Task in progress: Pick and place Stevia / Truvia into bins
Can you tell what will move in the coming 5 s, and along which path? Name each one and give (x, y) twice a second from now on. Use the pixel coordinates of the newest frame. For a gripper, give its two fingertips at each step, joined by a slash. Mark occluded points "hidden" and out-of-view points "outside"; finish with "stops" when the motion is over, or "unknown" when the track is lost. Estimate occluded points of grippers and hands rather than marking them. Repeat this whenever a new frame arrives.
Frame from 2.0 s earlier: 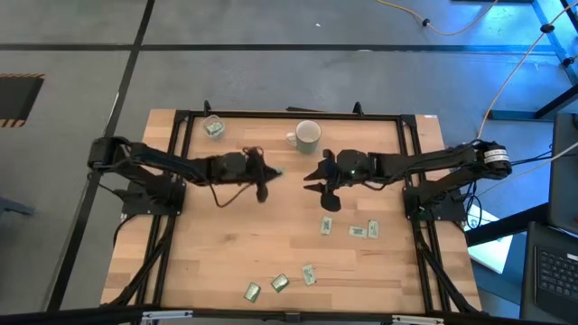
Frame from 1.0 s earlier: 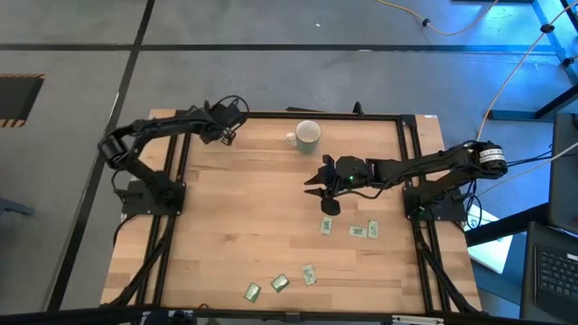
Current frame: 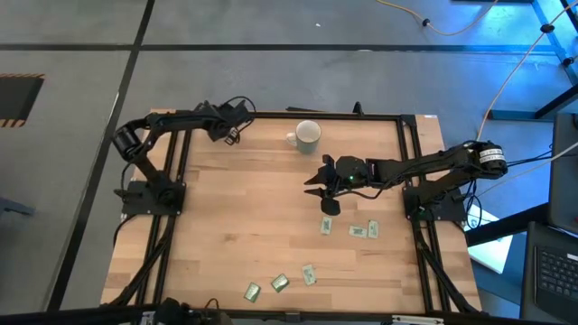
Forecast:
green sweetener packet: (326, 226) (326, 226) (326, 226) (326, 226) (326, 226) hidden hidden (284, 177) (283, 176) stops
robot's left gripper: (211, 121)/(214, 124) (233, 127)/(236, 130) (261, 169)/(261, 173) (260, 180)/(260, 185) (260, 181)/(260, 185) (260, 180)/(260, 184) (259, 172)/(260, 175) (260, 170)/(261, 175) (275, 173)/(277, 178) (280, 175)/(282, 179) (281, 177)/(281, 177)
robot's right gripper: (305, 192)/(305, 185) (319, 204)/(319, 197) (327, 216)/(326, 209) (329, 223)/(329, 219) (329, 224)/(329, 221) (327, 219)/(327, 219) (298, 182)/(298, 182) (285, 172)/(285, 172) stops

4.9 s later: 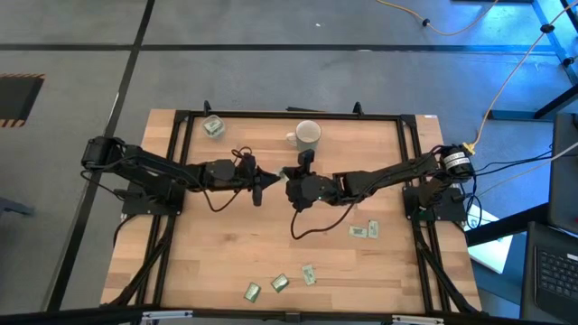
green sweetener packet: (282, 175) (276, 171) hidden hidden hidden hidden hidden (212, 125) stops
robot's left gripper: (281, 177)/(281, 177) (265, 162)/(265, 162) (218, 128)/(218, 128) (209, 123)/(209, 123) (210, 126)/(210, 126) (209, 122)/(212, 125) (243, 134)/(246, 137) (262, 172)/(263, 176) stops
robot's right gripper: (284, 170)/(285, 169) (296, 177)/(297, 171) (301, 171)/(304, 165) (300, 170)/(303, 163) (300, 170)/(303, 163) (301, 170)/(303, 164) (321, 202)/(321, 195) (354, 228)/(356, 221) (354, 234)/(355, 228) (355, 230)/(355, 230) (326, 216)/(326, 216)

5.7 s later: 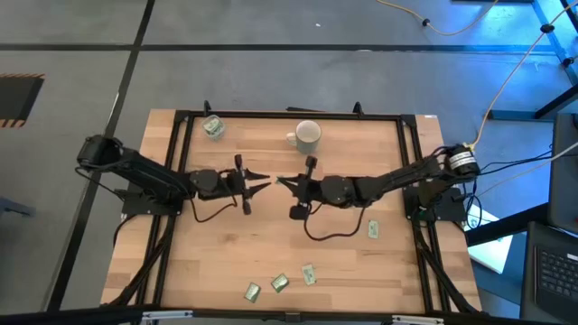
robot's left gripper: (271, 178)/(272, 183) (273, 172)/(276, 179) (274, 170)/(276, 179) (273, 168)/(275, 174) (274, 172)/(274, 172) (273, 171)/(273, 171) (251, 144)/(251, 144) (214, 129)/(214, 129) (207, 127)/(207, 127) stops
robot's right gripper: (278, 180)/(278, 180) (275, 173)/(275, 173) (275, 172)/(275, 172) (274, 175)/(274, 175) (274, 176)/(274, 176) (283, 164)/(287, 159) (299, 177)/(301, 173) stops

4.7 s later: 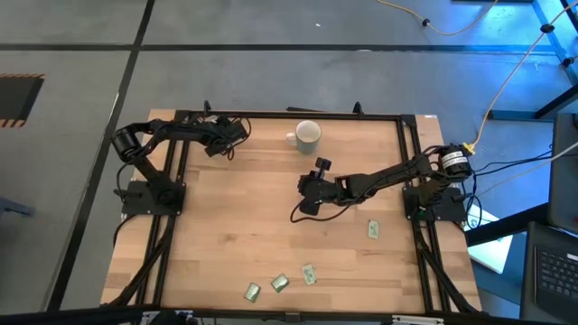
green sweetener packet: (373, 229) (373, 229) (373, 229) (373, 229) hidden hidden hidden hidden (291, 213) (284, 219) (283, 222)
robot's left gripper: (207, 129)/(207, 130) (209, 125)/(213, 128) (237, 137)/(240, 140) (267, 177)/(268, 182) (267, 189)/(267, 194) (267, 184)/(268, 188) (268, 185)/(268, 189) (265, 211)/(264, 216) (267, 208)/(265, 213) (272, 210)/(271, 214) (285, 212)/(284, 217)
robot's right gripper: (300, 181)/(301, 177) (300, 181)/(301, 177) (321, 203)/(322, 198) (363, 220)/(365, 216) (374, 229)/(376, 225) (374, 227)/(376, 225) (349, 220)/(349, 220) (303, 207)/(303, 207) (291, 212)/(291, 211) (282, 219)/(282, 219) (281, 220)/(281, 220)

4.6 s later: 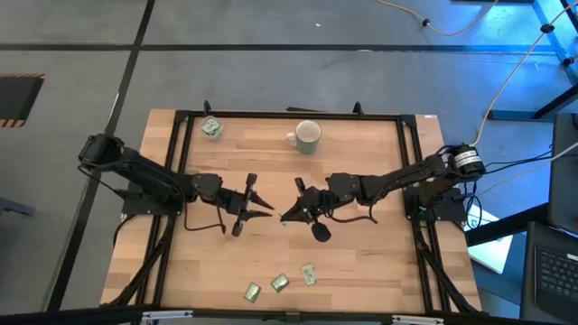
green sweetener packet: (283, 220) (284, 222) (285, 224) (285, 224) (285, 224) (285, 223) (282, 200) (280, 197) (278, 195) hidden hidden
robot's left gripper: (274, 210)/(273, 214) (286, 213)/(284, 218) (283, 220)/(281, 225) (283, 220)/(282, 224) (283, 220)/(282, 224) (283, 222)/(283, 222) (282, 200)/(282, 200) (280, 197)/(280, 197) (269, 174)/(269, 175) (221, 133)/(221, 133) (206, 123)/(206, 123)
robot's right gripper: (281, 220)/(281, 220) (282, 222)/(282, 222) (283, 223)/(283, 223) (284, 224)/(284, 224) (284, 224)/(284, 224) (285, 224)/(285, 223) (307, 204)/(307, 197) stops

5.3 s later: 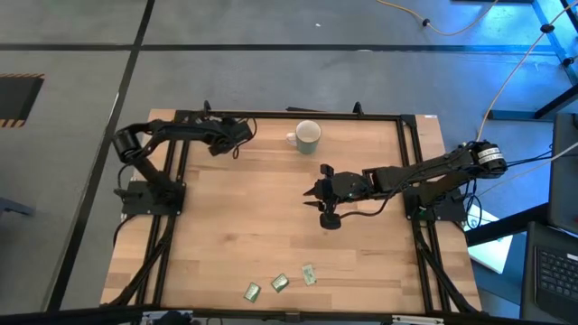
green sweetener packet: (309, 274) (309, 274) (309, 274) (309, 274) (309, 274) (309, 274) (309, 274) (309, 274) (309, 274) (306, 266) (299, 249)
robot's left gripper: (210, 125)/(210, 125) (211, 125)/(214, 128) (227, 135)/(231, 139) (263, 183)/(263, 187) (262, 197)/(261, 201) stops
robot's right gripper: (304, 203)/(304, 196) (305, 204)/(305, 196) (309, 205)/(309, 198) (312, 208)/(312, 200) (316, 244)/(314, 237) (314, 265)/(311, 258) (311, 273)/(308, 266) (309, 272)/(306, 266) (310, 269)/(307, 263) (310, 264)/(310, 264) (300, 241)/(300, 241)

